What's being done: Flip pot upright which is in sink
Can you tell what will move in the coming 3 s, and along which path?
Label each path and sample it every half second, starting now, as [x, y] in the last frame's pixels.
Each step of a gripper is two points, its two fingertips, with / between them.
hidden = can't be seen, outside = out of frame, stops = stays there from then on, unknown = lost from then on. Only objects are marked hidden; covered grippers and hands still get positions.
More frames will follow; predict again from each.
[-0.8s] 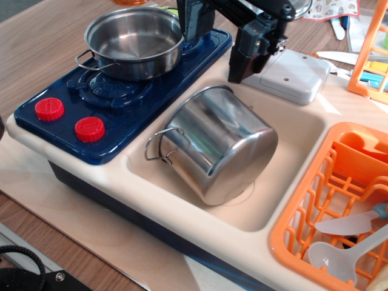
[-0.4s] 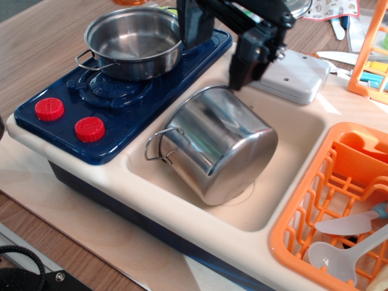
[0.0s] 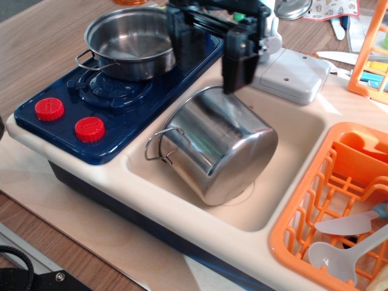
tall steel pot: [216, 144] [222, 146] [229, 148] [233, 151] [231, 160] stops
black robot gripper: [182, 70]/[229, 93] [196, 84]/[243, 111] [210, 97]/[258, 128] [224, 111]/[272, 145] [240, 125]/[281, 160] [244, 128]/[287, 168] [241, 126]/[289, 171]

